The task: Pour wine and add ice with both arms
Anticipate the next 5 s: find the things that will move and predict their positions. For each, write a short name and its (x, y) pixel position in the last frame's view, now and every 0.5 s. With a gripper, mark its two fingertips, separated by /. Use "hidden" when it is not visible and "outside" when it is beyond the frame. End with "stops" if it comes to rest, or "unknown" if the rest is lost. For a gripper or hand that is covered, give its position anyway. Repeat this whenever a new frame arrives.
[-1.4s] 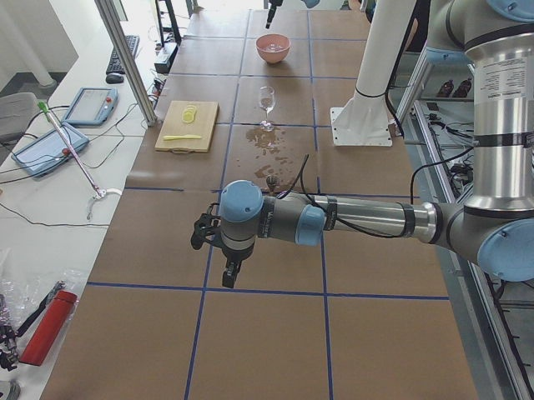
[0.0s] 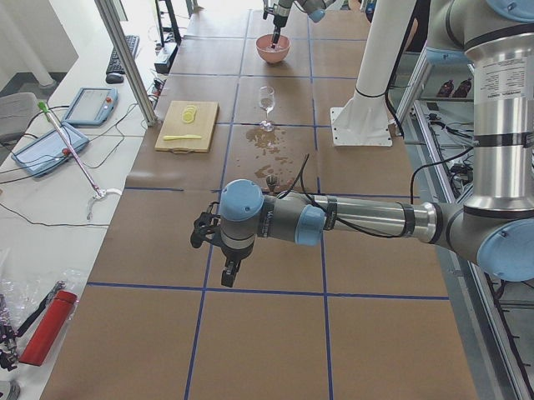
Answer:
clear ice cube: (274, 48) (274, 48) (272, 44) (268, 36) (263, 37) (261, 45) (264, 62) (266, 79) (267, 90) (267, 96) (266, 103)
robot's left gripper: (230, 281)/(240, 252) (229, 281)/(240, 252) (229, 280)/(240, 252) (229, 279)/(239, 251) (233, 284)/(246, 256) (240, 288)/(252, 260) stops
robot's right gripper: (273, 49)/(273, 44) (274, 51)/(274, 47) (273, 49)/(273, 47) (269, 38)/(269, 37) (262, 37)/(262, 36) (262, 49)/(262, 48) (264, 70)/(264, 68) (265, 85)/(266, 83) (268, 90)/(268, 87) (268, 92)/(269, 87) (260, 85)/(262, 74)

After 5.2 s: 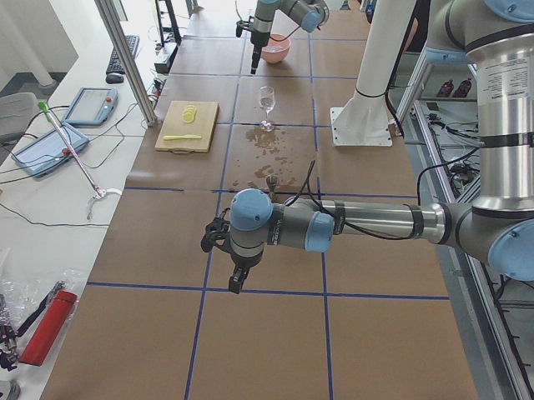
robot's left gripper: (238, 287)/(251, 259) (243, 292)/(255, 263) (256, 296)/(264, 266) (258, 291)/(266, 261) stops
robot's right gripper: (253, 76)/(255, 65) (241, 43)/(239, 33) (246, 19)/(241, 10) (268, 7)/outside (283, 4)/outside (284, 3)/outside (282, 2)/outside (280, 3)/outside (282, 7)/(282, 1) stops

